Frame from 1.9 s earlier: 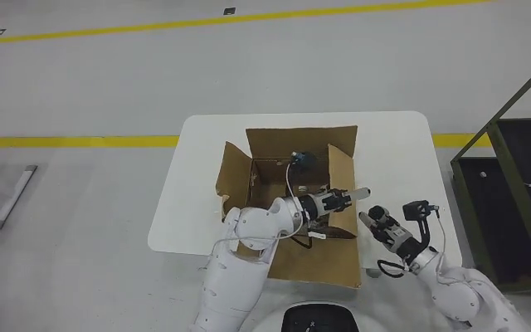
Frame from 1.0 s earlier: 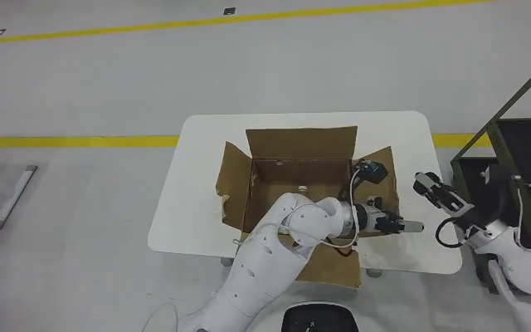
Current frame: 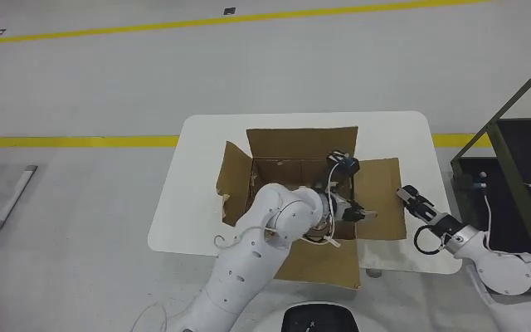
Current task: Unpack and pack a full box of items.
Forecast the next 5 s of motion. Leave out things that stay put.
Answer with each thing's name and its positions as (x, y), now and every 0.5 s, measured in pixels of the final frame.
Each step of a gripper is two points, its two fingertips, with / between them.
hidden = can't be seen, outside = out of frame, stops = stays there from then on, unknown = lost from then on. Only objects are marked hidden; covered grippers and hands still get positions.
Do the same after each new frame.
robot's left gripper: (333, 190)/(378, 219) (291, 196)/(333, 220) (290, 198)/(333, 219) (279, 205)/(320, 222) (280, 206)/(321, 217) (286, 206)/(316, 215) (287, 203)/(316, 212) (294, 207)/(306, 211) (279, 202)/(319, 215) (271, 199)/(309, 213) (274, 204)/(305, 216)
robot's right gripper: (395, 189)/(395, 189) (392, 192)/(393, 192) (398, 186)/(405, 190) (405, 185)/(411, 188) (403, 187)/(408, 190) (394, 186)/(399, 189) (385, 189)/(388, 190) (381, 190)/(383, 190) stops

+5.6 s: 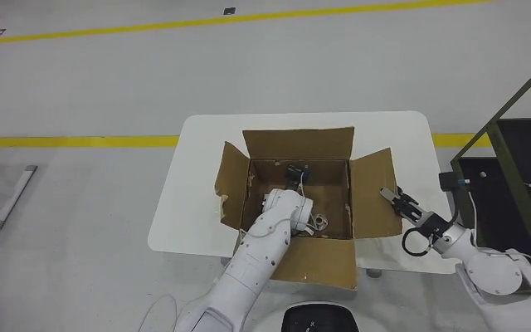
cardboard box: (302, 203) (326, 200) (348, 189) stops
clear plastic bottle: hidden hidden (305, 179) (281, 164) (240, 165) (240, 180) (244, 198) (246, 208) hidden hidden hidden
white spray bottle: (266, 211) hidden hidden (314, 203) stops
round metal flange: (319, 222) (338, 219) (355, 213) stops
robot's left gripper: (283, 202)/(303, 209) (292, 195)/(314, 203) (291, 172)/(316, 179) (267, 152)/(294, 156) (220, 153)/(248, 157) (222, 159)/(250, 163) (222, 174)/(247, 180) (223, 196)/(244, 204) (224, 196)/(245, 204) (224, 207)/(245, 211) (221, 204)/(260, 211)
robot's right gripper: (379, 189)/(379, 189) (405, 180)/(405, 180) (430, 173)/(431, 176) (461, 159)/(471, 167) (406, 171)/(419, 165) (382, 177)/(382, 177) (375, 180)/(375, 180) (374, 185)/(374, 185) (381, 185)/(381, 184) (380, 185)/(380, 185) (377, 182)/(377, 182)

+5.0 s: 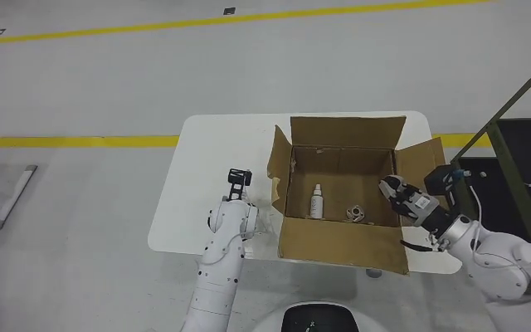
white spray bottle: (317, 203) (317, 203) (317, 203) (317, 203) (317, 203) (317, 203) (317, 203) (317, 203) (316, 203) (310, 195) (334, 177)
robot's left gripper: (221, 204)/(260, 211) (218, 186)/(263, 195) stops
robot's right gripper: (377, 182)/(377, 182) (350, 178)/(350, 178) (343, 173)/(343, 173) (329, 175)/(329, 175) (330, 177)/(330, 177) (312, 191)/(320, 190) (304, 193)/(325, 190) (304, 202)/(326, 198) (305, 203)/(323, 200) (304, 195)/(315, 193) (321, 175)/(332, 173)

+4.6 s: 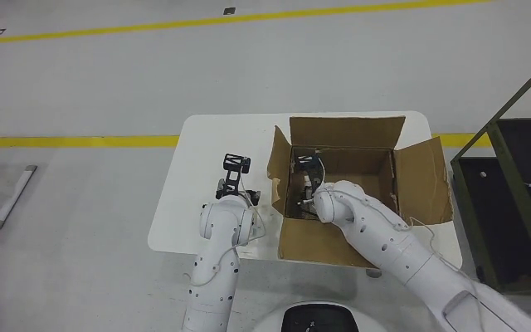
white spray bottle: (309, 193) (340, 173) (351, 169) (411, 185) (471, 200) hidden hidden (413, 237) (413, 237) hidden hidden
robot's right gripper: (303, 191)/(313, 189) (331, 168)/(342, 167) (340, 163)/(351, 162) (431, 120)/(445, 121) (462, 193)/(476, 195) (424, 218)/(437, 219) (414, 222)/(436, 223) (420, 208)/(458, 213) (463, 137)/(469, 138) (369, 173)/(370, 173) (350, 194)/(350, 194)

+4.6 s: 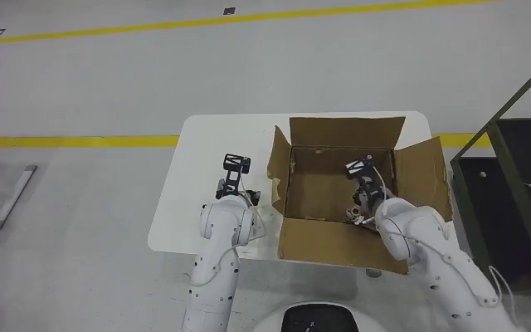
round metal flange: (355, 213) (355, 213) (355, 213) (355, 213) hidden hidden hidden (360, 172) (391, 160) (472, 127) (484, 208)
robot's right gripper: (358, 185)/(359, 185) (350, 194)/(350, 194) (346, 202)/(363, 195) (340, 213)/(374, 200) (343, 216)/(369, 205) (350, 213)/(357, 210) (344, 202)/(349, 200) (363, 169)/(369, 167) (364, 170)/(370, 168) (479, 119)/(487, 120) (483, 206)/(492, 207)

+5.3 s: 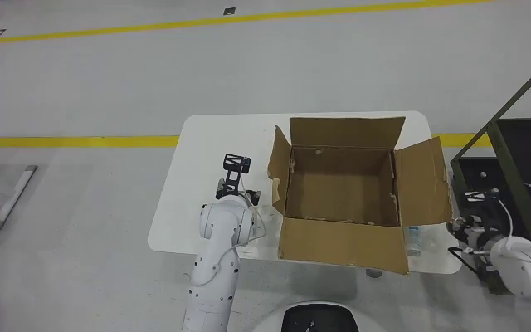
round metal flange: (457, 226) (441, 233) (434, 238) stops
robot's left gripper: (218, 186)/(263, 195) (218, 186)/(263, 195) (218, 186)/(262, 195) (218, 186)/(263, 195) (218, 186)/(262, 195) (218, 186)/(263, 195) (204, 204)/(248, 214) (215, 212)/(257, 218) (217, 216)/(258, 220) (223, 221)/(261, 223) (232, 221)/(253, 222)
robot's right gripper: (455, 224)/(463, 224) (436, 234)/(443, 233) (429, 236)/(444, 234) (434, 226)/(457, 224) outside (499, 125)/(500, 125) (458, 135)/(458, 135) (436, 143)/(436, 142) (422, 151)/(423, 151) stops

